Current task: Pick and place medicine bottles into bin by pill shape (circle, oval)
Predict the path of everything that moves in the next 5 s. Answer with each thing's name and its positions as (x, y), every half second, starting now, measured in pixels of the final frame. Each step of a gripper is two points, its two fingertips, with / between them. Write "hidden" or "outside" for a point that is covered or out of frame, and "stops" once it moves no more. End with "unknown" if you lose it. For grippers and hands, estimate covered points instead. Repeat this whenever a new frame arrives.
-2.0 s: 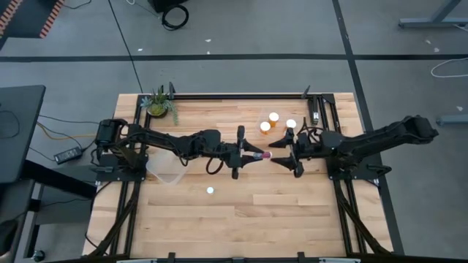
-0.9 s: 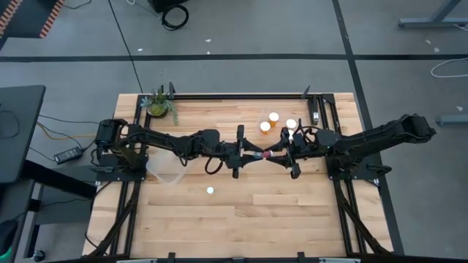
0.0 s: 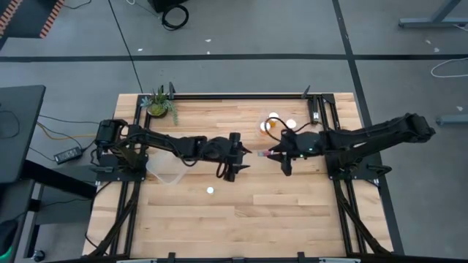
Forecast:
white-capped bottle with pink contents: (266, 153) hidden hidden hidden hidden hidden (288, 172) (288, 172) (288, 172) (287, 172) (277, 179)
robot's left gripper: (251, 154)/(250, 166) (232, 163)/(232, 173) (219, 174)/(218, 181) (222, 175)/(221, 182) (227, 175)/(226, 182) (227, 175)/(226, 183) (227, 175)/(226, 182) (227, 175)/(226, 182) (227, 175)/(226, 182) (227, 175)/(226, 182) (241, 173)/(240, 181)
robot's right gripper: (267, 156)/(268, 151) (281, 165)/(283, 160) (288, 173)/(290, 168) (286, 173)/(288, 167) (288, 169)/(292, 159) (297, 179)/(301, 170) (291, 177)/(296, 168) (287, 176)/(292, 168) (285, 177)/(289, 170) (285, 172)/(287, 168) (274, 179)/(275, 175)

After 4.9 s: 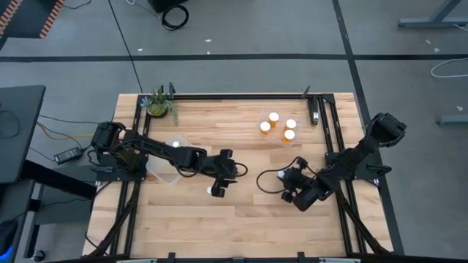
white-capped bottle with pink contents: (281, 175) (266, 181) (257, 179) (254, 176) stops
robot's left gripper: (238, 174)/(236, 181) (248, 173)/(246, 184) (253, 170)/(251, 183) (254, 167)/(253, 179) (254, 168)/(253, 177) stops
robot's right gripper: (278, 176)/(280, 172) (260, 185)/(261, 180) (252, 182)/(253, 177) (249, 179)/(249, 174) (247, 177)/(247, 172) (247, 178)/(247, 171) (249, 179)/(250, 170) (252, 182)/(253, 172) (262, 179)/(264, 170) (250, 183)/(251, 174) (247, 182)/(248, 173)

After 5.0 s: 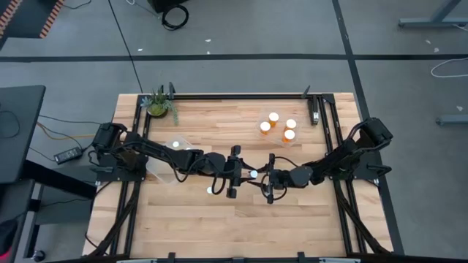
robot's left gripper: (256, 170)/(255, 178) (256, 170)/(255, 178) (253, 170)/(252, 180) (248, 168)/(247, 182) (244, 170)/(242, 183) (243, 172)/(242, 181) (243, 174)/(242, 180) (242, 174)/(241, 181) (229, 175)/(228, 181) (214, 175)/(214, 181) (203, 169)/(203, 175)
robot's right gripper: (247, 182)/(248, 173) (247, 179)/(248, 173) (248, 179)/(248, 174) (247, 179)/(247, 174) (243, 182)/(243, 176) (242, 182)/(243, 177) (242, 182)/(242, 177) (244, 184)/(244, 175) (256, 181)/(257, 171) (261, 174)/(263, 164) (260, 174)/(263, 164)

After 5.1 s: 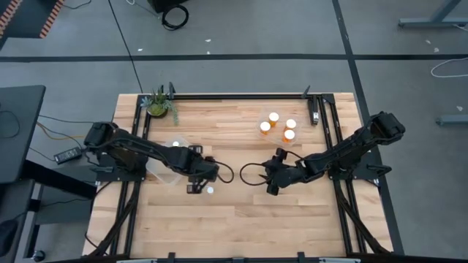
robot's left gripper: (201, 168)/(201, 174) (187, 163)/(188, 168) (180, 158)/(182, 163) (180, 158)/(182, 163) (178, 155)/(181, 160) (178, 154)/(182, 161) (180, 154)/(184, 162) (195, 176)/(196, 186) (204, 185)/(203, 197) (213, 187)/(212, 200) (213, 188)/(212, 196)

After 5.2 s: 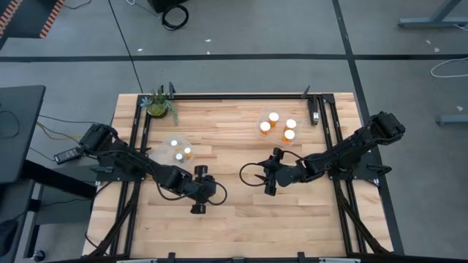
robot's left gripper: (213, 189)/(212, 195) (205, 187)/(205, 192) (203, 187)/(203, 195) (207, 184)/(205, 199) (216, 177)/(213, 190) (218, 183)/(214, 194) (216, 183)/(211, 194) (218, 184)/(213, 193) (217, 185)/(214, 191) (216, 184)/(214, 190) (212, 183)/(210, 189)

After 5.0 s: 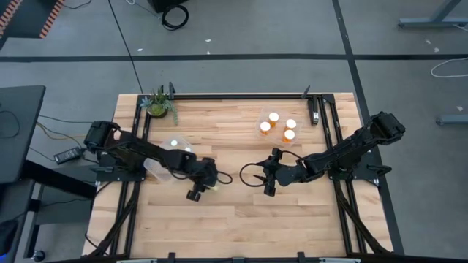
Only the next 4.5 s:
robot's left gripper: (212, 183)/(210, 189) (202, 184)/(200, 189) (190, 180)/(188, 185) (178, 174)/(177, 180) (171, 165)/(170, 171) (163, 162)/(162, 167) (164, 161)/(163, 166) (166, 161)/(165, 167) (165, 160)/(163, 169) (158, 156)/(156, 167)

